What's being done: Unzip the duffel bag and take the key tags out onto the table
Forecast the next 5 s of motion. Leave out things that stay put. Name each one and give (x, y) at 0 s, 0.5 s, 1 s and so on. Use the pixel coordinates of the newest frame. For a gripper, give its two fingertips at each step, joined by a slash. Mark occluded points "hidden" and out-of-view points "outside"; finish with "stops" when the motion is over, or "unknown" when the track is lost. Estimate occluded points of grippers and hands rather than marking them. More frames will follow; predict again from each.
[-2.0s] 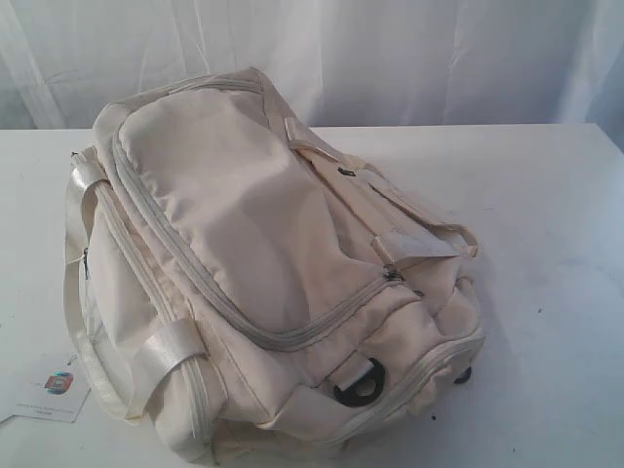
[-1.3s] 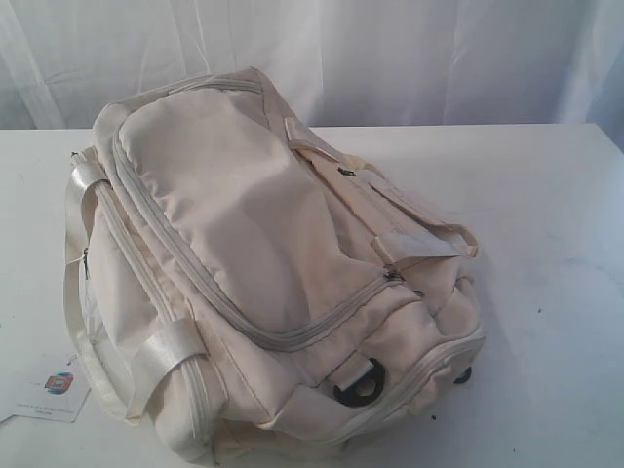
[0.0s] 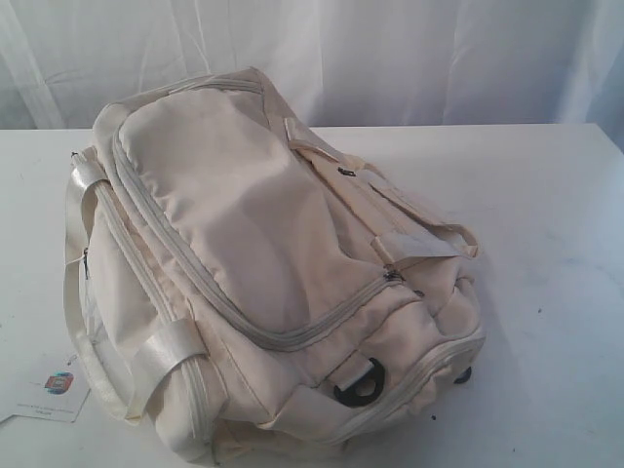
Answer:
robot's left gripper: outside outside outside (40, 265)/(43, 267) (131, 279)/(133, 282) (267, 309)/(269, 313) (392, 278)/(395, 282) (398, 254)/(430, 302) (375, 286)/(400, 337) (363, 302)/(387, 353) (400, 229)/(433, 276)
robot's right gripper: outside outside outside outside (578, 278)/(578, 278) (496, 266)/(496, 266) (494, 244)/(494, 244) (479, 248)/(487, 249) (442, 263)/(486, 273) (451, 297)/(454, 297) (452, 297)/(455, 298)

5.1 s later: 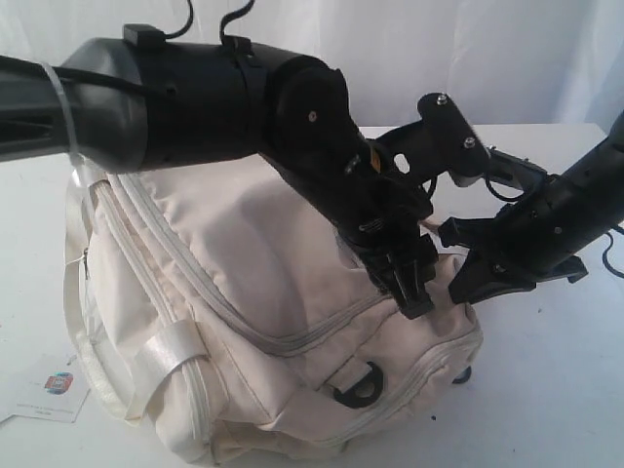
robot's left gripper: (402, 232)/(434, 279) (399, 266)/(422, 300) (381, 277)/(383, 280) (367, 260)/(369, 263) (378, 243)/(409, 281) (380, 259)/(412, 299) (391, 266)/(401, 277) (374, 267)/(384, 279) (364, 260)/(373, 271) (354, 256)/(362, 267) (359, 250)/(368, 261)
robot's right gripper: (453, 298)/(455, 298) (453, 298)/(455, 299) (453, 298)/(455, 299) (453, 298)/(455, 298) (453, 298)/(455, 298) (453, 298)/(455, 298) (453, 296)/(456, 297) (453, 297)/(455, 297) (447, 295)/(453, 297) (440, 259)/(477, 267) (403, 220)/(435, 237)

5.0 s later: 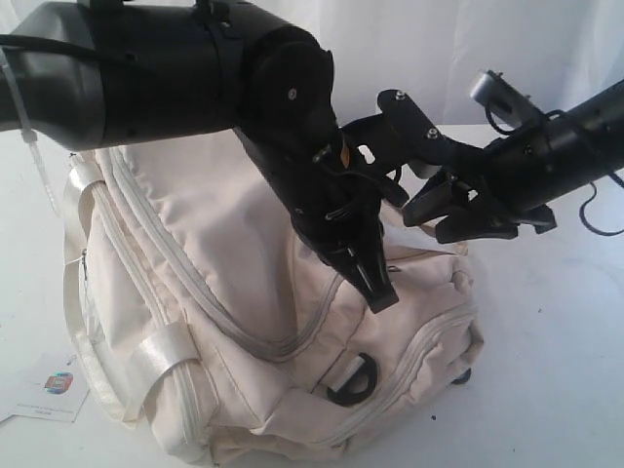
robot's left gripper: (359, 250)/(368, 261) (362, 248)/(370, 259) (364, 246)/(373, 256) (368, 241)/(376, 252) (349, 259)/(357, 269) (327, 260)/(335, 270) (273, 297)/(281, 308) (242, 325)/(249, 337) (216, 323)/(223, 335) (213, 335)/(220, 347) (225, 330)/(233, 341)
robot's right gripper: (403, 220)/(435, 237) (364, 230)/(388, 260) (359, 220)/(361, 225) (389, 194)/(389, 195) (413, 185)/(413, 186) (413, 182)/(414, 183) (429, 173)/(429, 174) (428, 172)/(429, 173) (429, 172)/(429, 172) (428, 171)/(429, 172) (428, 147)/(445, 191)

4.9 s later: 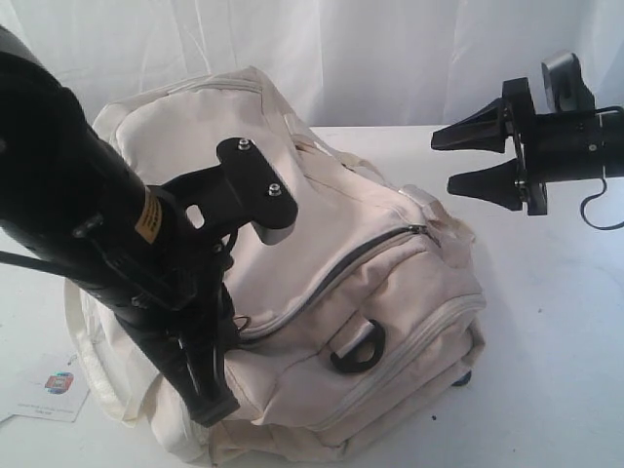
robot's left gripper: (224, 331)/(231, 343) (235, 322)/(242, 333) (243, 310)/(250, 321) (244, 309)/(252, 320) (249, 304)/(256, 315) (249, 304)/(256, 315) (249, 304)/(257, 314) (251, 302)/(259, 313) (257, 296)/(266, 306) stops
robot's right gripper: (428, 145)/(443, 187) (444, 93)/(464, 129) (392, 182)/(409, 152) (434, 272)/(435, 220) (428, 300)/(421, 267) (404, 294)/(400, 268) (388, 300)/(380, 239) (347, 317)/(342, 252) (327, 328)/(321, 268) (320, 334)/(314, 285) (300, 339)/(294, 299)

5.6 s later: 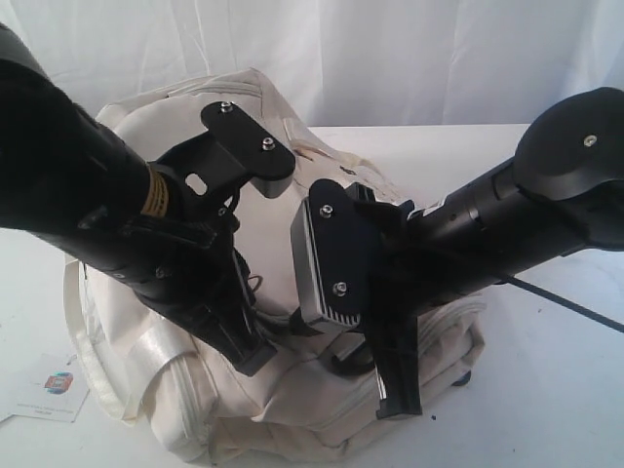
robot's left gripper: (239, 294)/(249, 303) (225, 292)/(235, 300) (224, 291)/(234, 300) (229, 288)/(238, 296) (230, 287)/(240, 295) (182, 268)/(192, 277) (130, 234)/(140, 243) (94, 171)/(105, 180) (74, 120)/(86, 126) (93, 103)/(103, 108) (110, 85)/(119, 91)
robot's right gripper: (297, 325)/(297, 325) (298, 333)/(297, 323) (304, 325)/(299, 251) (325, 301)/(321, 224) (273, 300)/(273, 294) (273, 306)/(273, 301) (275, 314)/(275, 308) (276, 327)/(276, 322) (285, 339)/(285, 333) (312, 346)/(312, 340) (311, 336)/(311, 331)

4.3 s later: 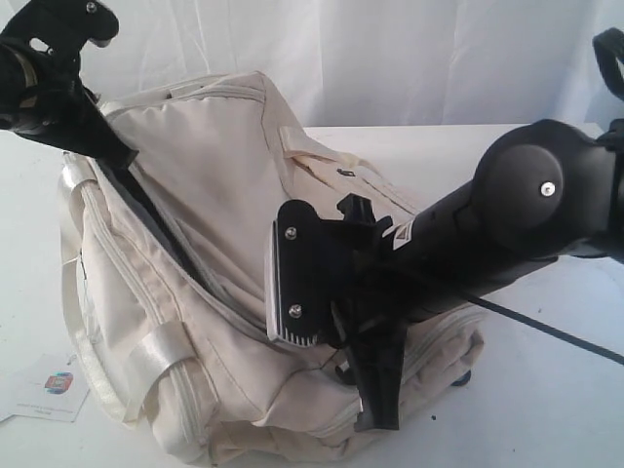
robot's left gripper: (81, 107)/(92, 112) (106, 88)/(116, 93) (118, 81)/(126, 87) (82, 60)/(142, 100) outside/(89, 30) (63, 188)/(140, 189) (116, 206)/(188, 183) (154, 212)/(161, 208) stops
robot's right gripper: (303, 343)/(303, 338) (312, 339)/(312, 334) (311, 336)/(311, 331) (320, 357)/(320, 352) (313, 358)/(313, 353) (293, 368)/(297, 336) (292, 337)/(299, 296) (297, 295)/(309, 257) (316, 94)/(317, 94) (234, 114)/(235, 88) (185, 137)/(185, 101)

